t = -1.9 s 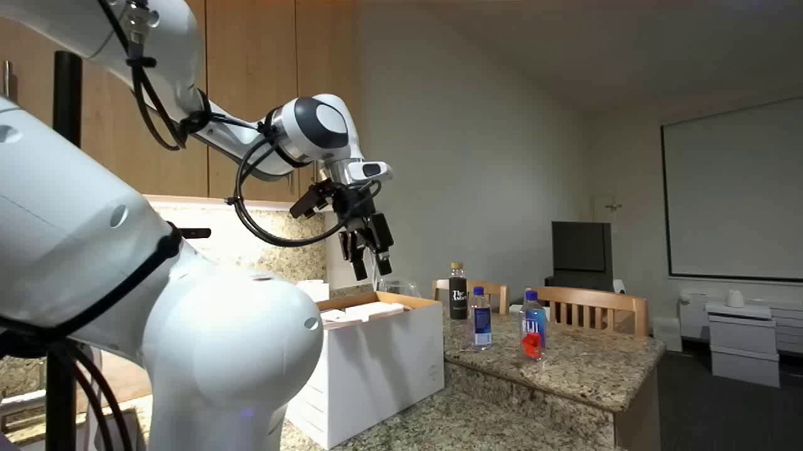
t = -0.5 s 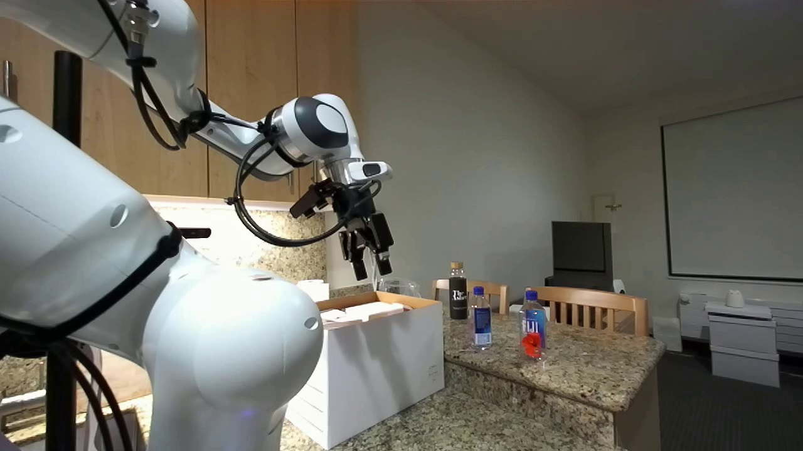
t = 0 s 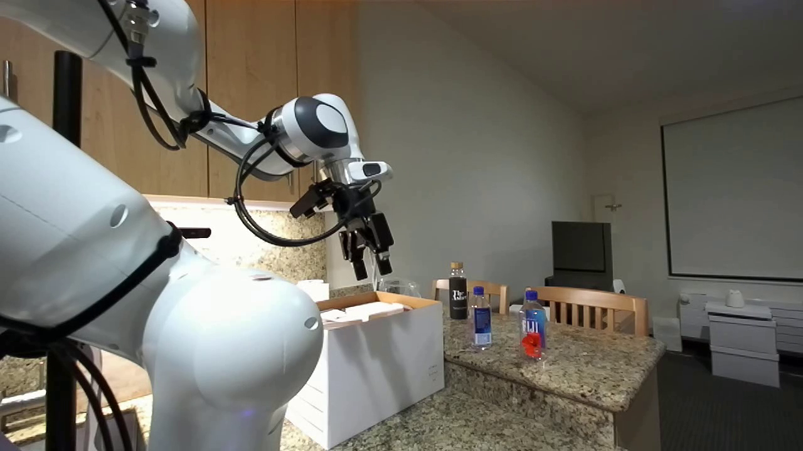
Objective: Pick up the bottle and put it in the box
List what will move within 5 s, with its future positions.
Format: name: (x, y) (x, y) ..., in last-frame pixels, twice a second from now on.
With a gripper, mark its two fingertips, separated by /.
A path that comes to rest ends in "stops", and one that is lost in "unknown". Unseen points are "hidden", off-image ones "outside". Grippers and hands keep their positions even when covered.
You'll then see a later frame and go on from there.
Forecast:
gripper: (387, 274)/(365, 279) (374, 272)/(356, 276) (345, 261)/(334, 266) (359, 272)/(346, 277) (370, 280)/(351, 285) (370, 279)/(351, 284) (378, 275)/(359, 279) (402, 277)/(381, 278) (430, 271)/(408, 274) (433, 272)/(410, 274) (451, 271)/(429, 269)

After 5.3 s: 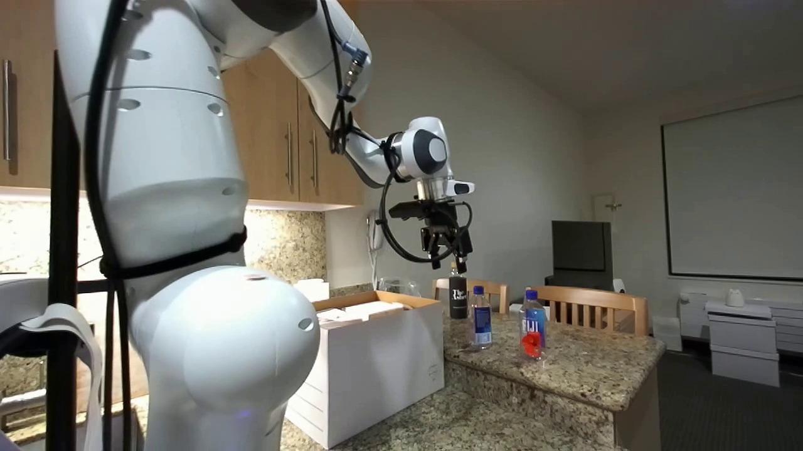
gripper: (462, 273)/(439, 270) (469, 281)/(447, 276) (476, 281)/(454, 277) (481, 279)/(459, 275) (485, 293)/(465, 288) (480, 293)/(469, 290) stops

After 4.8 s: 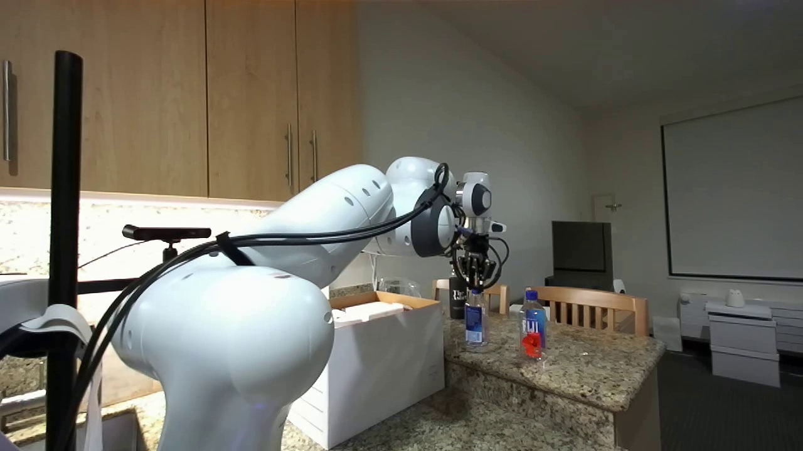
clear water bottle with blue cap: (476, 318) (472, 310) (464, 289) (450, 279) (433, 260) (418, 251) (403, 265) (384, 273) (372, 280) hidden hidden
gripper: (481, 292)/(474, 290) (478, 285)/(471, 284) (471, 259)/(463, 259) (454, 252)/(446, 253) (432, 225)/(424, 225) (423, 222)/(415, 222) (411, 241)/(403, 240) (392, 250)/(383, 249) (378, 255)/(368, 254) (376, 259)/(364, 259) (384, 255)/(360, 255)

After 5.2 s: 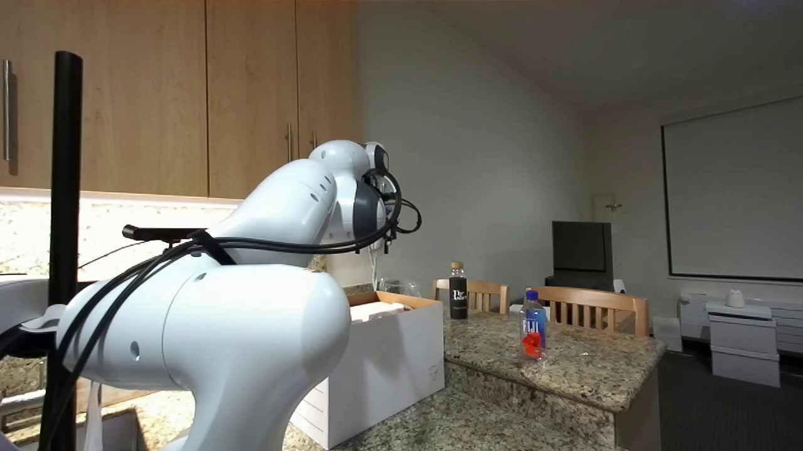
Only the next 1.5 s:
gripper: (386, 253)/(360, 254) (406, 248)/(381, 249) (458, 238)/(433, 240) (494, 233)/(471, 235)

